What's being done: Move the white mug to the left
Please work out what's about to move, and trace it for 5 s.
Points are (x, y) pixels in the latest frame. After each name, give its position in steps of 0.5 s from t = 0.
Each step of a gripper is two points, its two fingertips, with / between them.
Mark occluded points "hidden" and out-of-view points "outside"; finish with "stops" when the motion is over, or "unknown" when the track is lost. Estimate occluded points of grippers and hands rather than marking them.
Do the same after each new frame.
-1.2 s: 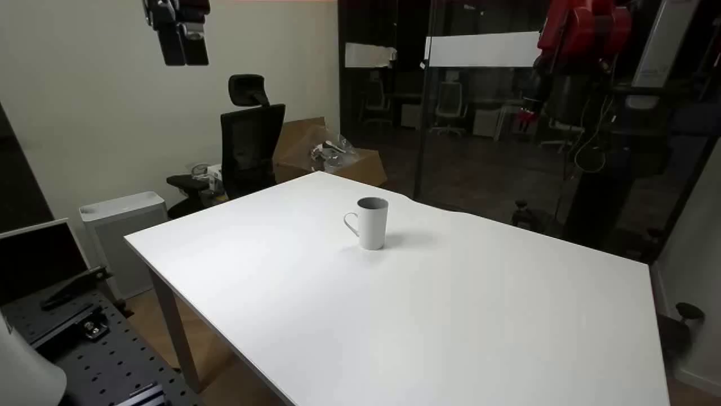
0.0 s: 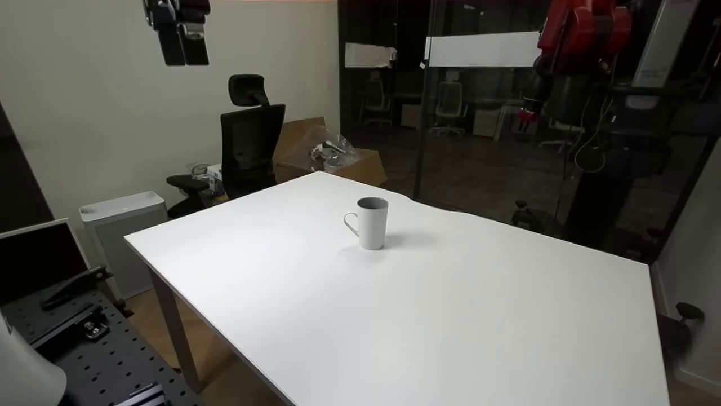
gripper: (199, 64)/(178, 64) (240, 61)/(210, 63) (310, 102)/(262, 100) (327, 108)/(280, 105) (363, 127)/(320, 121) (401, 122)/(360, 122) (414, 133)/(376, 133) (382, 167)/(348, 159) (386, 175)/(351, 169) (387, 183)/(353, 182) (372, 189)/(339, 189)

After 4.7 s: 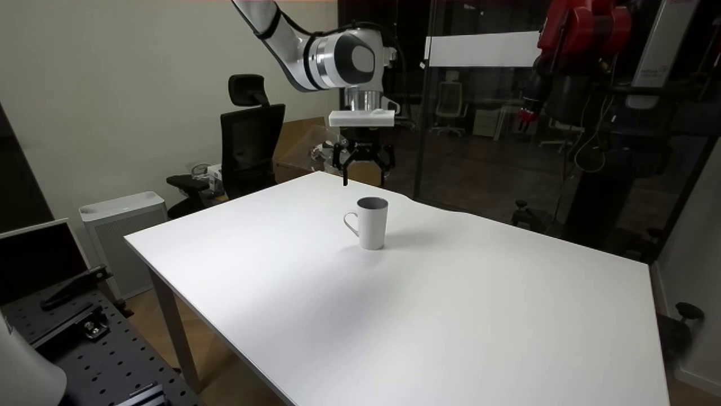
white mug: (371, 223) (371, 223) (371, 223) (371, 223) (370, 223) (367, 223) (364, 223) (341, 217) (335, 209) stops
gripper: (382, 185)/(348, 184) (371, 192)/(339, 192) (371, 198)/(339, 199) (371, 208)/(341, 209) (367, 214)/(355, 215) (363, 214)/(359, 214) (355, 211)/(351, 212) (332, 204)/(328, 204) (325, 197)/(322, 198) (327, 194)/(323, 194) (331, 193)/(314, 195)

